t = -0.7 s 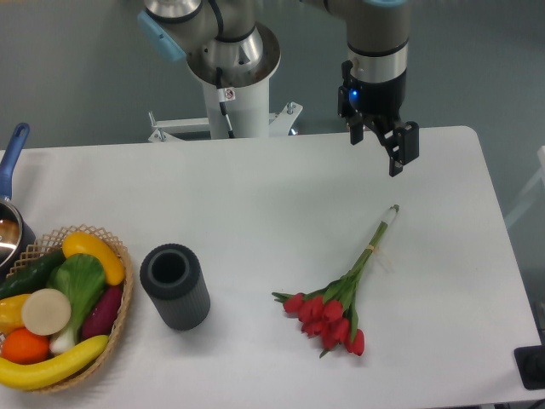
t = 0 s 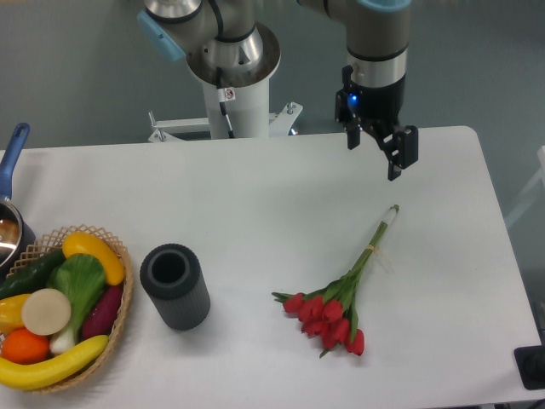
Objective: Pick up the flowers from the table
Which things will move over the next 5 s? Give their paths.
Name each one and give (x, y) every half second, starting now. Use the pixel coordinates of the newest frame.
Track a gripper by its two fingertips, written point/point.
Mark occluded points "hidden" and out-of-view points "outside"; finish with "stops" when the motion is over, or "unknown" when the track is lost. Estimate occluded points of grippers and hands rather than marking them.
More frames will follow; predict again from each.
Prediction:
dark grey cylindrical vase: (175, 286) (175, 286) (175, 286) (177, 292) (179, 299) (181, 306) stops
gripper: (393, 176)/(356, 147) (373, 205)/(327, 187) (352, 239)/(305, 223) (354, 261)/(309, 245) (375, 268)/(330, 253) (381, 277)/(337, 261) (373, 279)/(332, 260) (368, 280)/(334, 265) (364, 279)/(337, 266) (360, 277)/(343, 269) (361, 278)/(347, 272)

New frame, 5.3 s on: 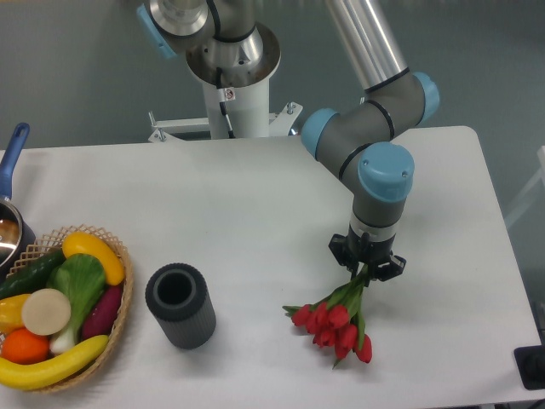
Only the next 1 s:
bunch of red tulips: (345, 301) (332, 302) (301, 298)
gripper: (368, 283)/(353, 277) (359, 282)/(342, 276) (330, 275)/(312, 270)

